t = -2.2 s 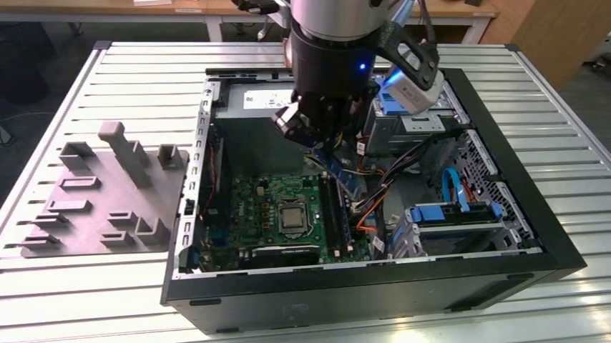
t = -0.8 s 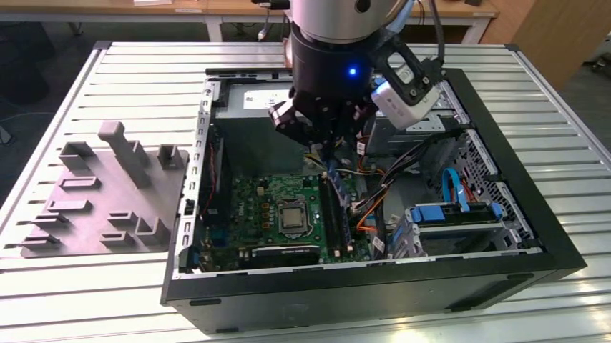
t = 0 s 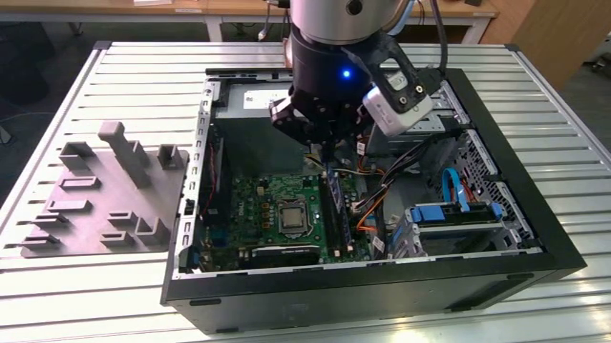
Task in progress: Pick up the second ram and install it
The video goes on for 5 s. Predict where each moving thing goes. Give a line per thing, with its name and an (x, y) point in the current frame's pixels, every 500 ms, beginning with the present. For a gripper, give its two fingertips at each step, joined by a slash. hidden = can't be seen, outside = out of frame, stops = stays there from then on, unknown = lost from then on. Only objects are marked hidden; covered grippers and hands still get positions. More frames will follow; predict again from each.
blue RAM stick: (328, 165) (328, 166) (328, 166) (328, 166) (328, 170) (328, 172) (328, 174) (327, 176) stops
gripper: (328, 164)/(327, 164) (329, 165)/(328, 165) (329, 165)/(328, 166) (329, 166)/(328, 166) (328, 169)/(327, 169) (328, 171)/(327, 171) (328, 173)/(327, 173) (328, 174)/(327, 175) stops

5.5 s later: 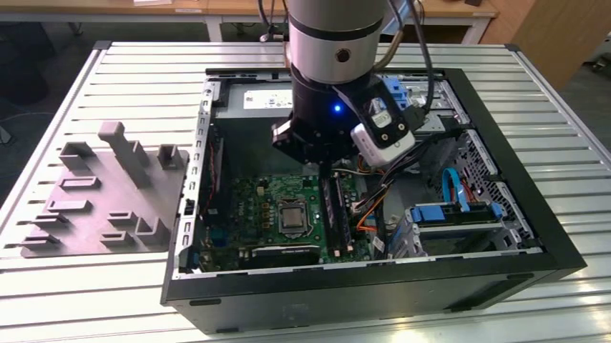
blue RAM stick: (327, 182) (326, 184) (325, 186) (325, 189) (324, 191) (324, 193) (324, 195) (324, 196) (327, 197) (329, 199) (331, 200)
gripper: (327, 180)/(326, 180) (327, 182)/(326, 182) (326, 184)/(325, 184) (326, 186)/(325, 186) (326, 188)/(325, 188) (326, 190)/(325, 190) (325, 193)/(324, 193) (325, 195)/(324, 196) (329, 197)/(328, 197) stops

